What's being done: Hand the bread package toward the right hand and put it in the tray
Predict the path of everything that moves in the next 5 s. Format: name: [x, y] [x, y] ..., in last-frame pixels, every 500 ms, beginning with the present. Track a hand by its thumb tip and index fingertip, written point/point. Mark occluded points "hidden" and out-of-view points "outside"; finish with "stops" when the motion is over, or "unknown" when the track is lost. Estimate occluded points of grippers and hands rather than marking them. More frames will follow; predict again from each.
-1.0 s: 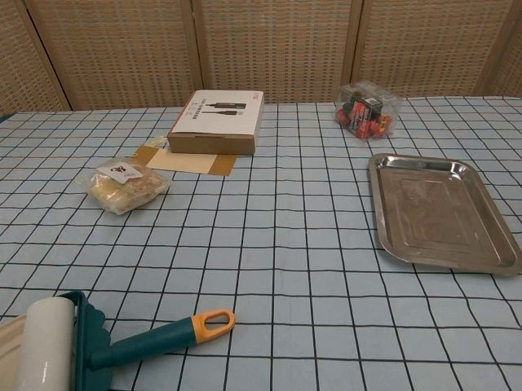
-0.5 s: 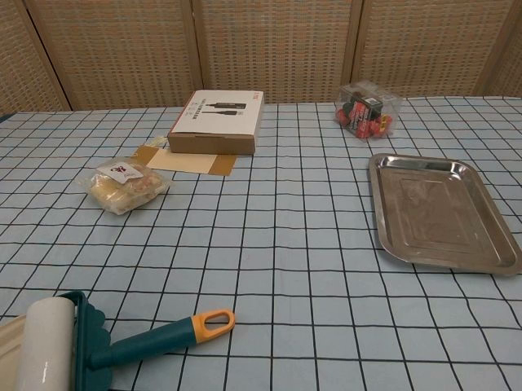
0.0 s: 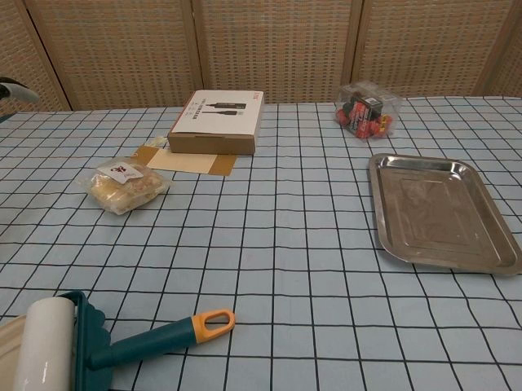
bread in clear plastic package: [126, 186] [126, 186] [128, 186] [150, 181] [231, 167] [302, 191] stops
left robot hand: [0, 175]/[39, 101] [60, 186]/[107, 125] [90, 197]/[131, 147] [122, 195]/[155, 155] [202, 181]/[236, 137] [263, 197]/[305, 135] [153, 178]/[186, 100] [26, 171]/[47, 76] outside outside outside
right robot hand: outside outside outside outside outside outside outside outside outside [329, 211]/[297, 136] [301, 220]/[275, 153]

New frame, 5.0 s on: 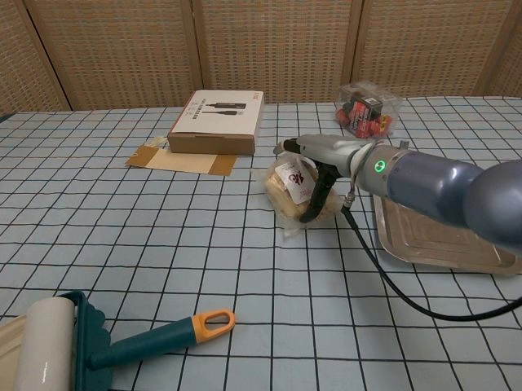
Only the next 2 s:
bread in clear plastic package: [299, 191] [294, 188] [383, 132] [458, 172] [429, 187]
right robot hand: [301, 220]/[275, 153] [287, 204]/[272, 157] [376, 151]/[362, 99] [453, 187]/[436, 141] [500, 166]/[476, 78]

